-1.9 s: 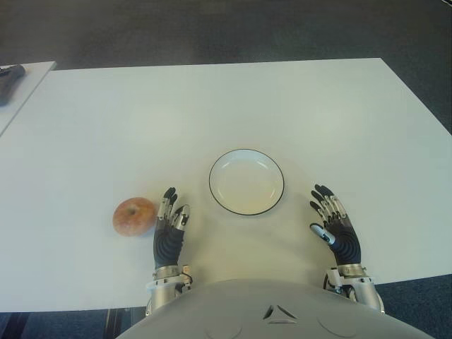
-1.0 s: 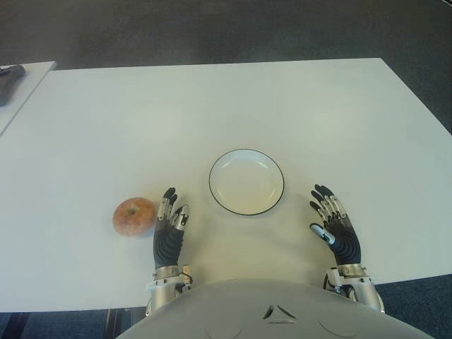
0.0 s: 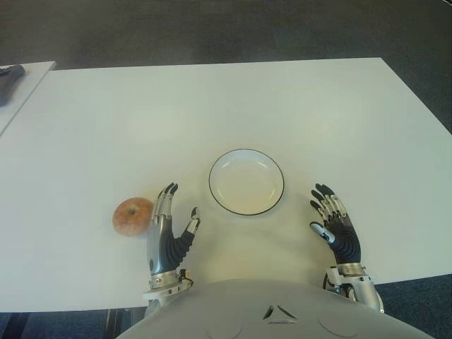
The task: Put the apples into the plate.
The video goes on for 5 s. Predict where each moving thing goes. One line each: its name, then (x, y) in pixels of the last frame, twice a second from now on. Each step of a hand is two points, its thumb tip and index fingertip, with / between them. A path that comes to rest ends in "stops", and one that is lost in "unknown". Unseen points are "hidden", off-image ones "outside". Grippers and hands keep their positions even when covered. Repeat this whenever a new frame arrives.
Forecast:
red-yellow apple: (135, 216) (135, 216) (135, 216) (135, 216) (135, 216) (135, 216) (135, 215) (138, 209) (143, 202) (145, 199) (148, 201)
left robot hand: (196, 208)/(177, 184) (189, 211)/(168, 186) (180, 213)/(154, 186) (160, 221)/(135, 189) (157, 221)/(132, 189) (160, 220)/(133, 186) (164, 219)/(136, 182) (168, 213)/(141, 182) (172, 207)/(149, 181) (174, 203)/(150, 178) (177, 206)/(154, 180)

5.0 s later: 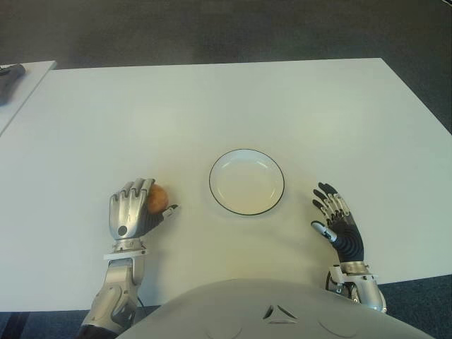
red-yellow apple: (148, 201) (158, 193) (174, 183) (196, 173) (215, 165) (225, 172) (231, 174) (236, 179) (238, 182) (243, 182) (239, 184)
left robot hand: (177, 206)/(154, 180) (188, 199)/(164, 172) (205, 192)/(180, 162) (226, 185)/(202, 153) (244, 179)/(222, 145) (253, 186)/(234, 153) (257, 189)/(242, 155) (261, 195)/(246, 161) (262, 197)/(249, 163) (259, 199)/(253, 159) (261, 198)/(256, 155)

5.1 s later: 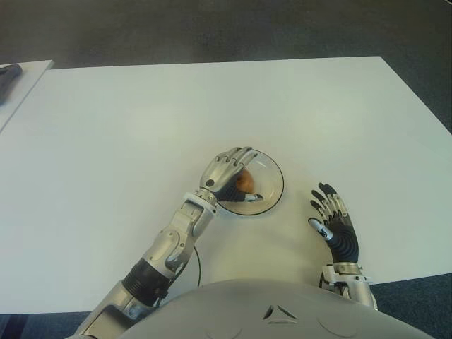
left robot hand: (262, 198)/(257, 154) (261, 196)/(254, 152) (244, 189)/(223, 145) (217, 185)/(192, 154) (196, 189)/(177, 170) (184, 197)/(173, 185) (178, 202)/(172, 192) (178, 209)/(172, 196) (176, 218)/(168, 202) (174, 222)/(161, 204) (173, 223)/(157, 202)
right robot hand: (309, 220)/(319, 184) (308, 220)/(319, 184) (309, 222)/(316, 184) (309, 222)/(315, 183) (308, 221)/(314, 182) (307, 221)/(313, 182) (307, 221)/(312, 182) (308, 222)/(313, 182) (309, 223)/(314, 185) (310, 226)/(313, 189) (310, 229)/(314, 189)

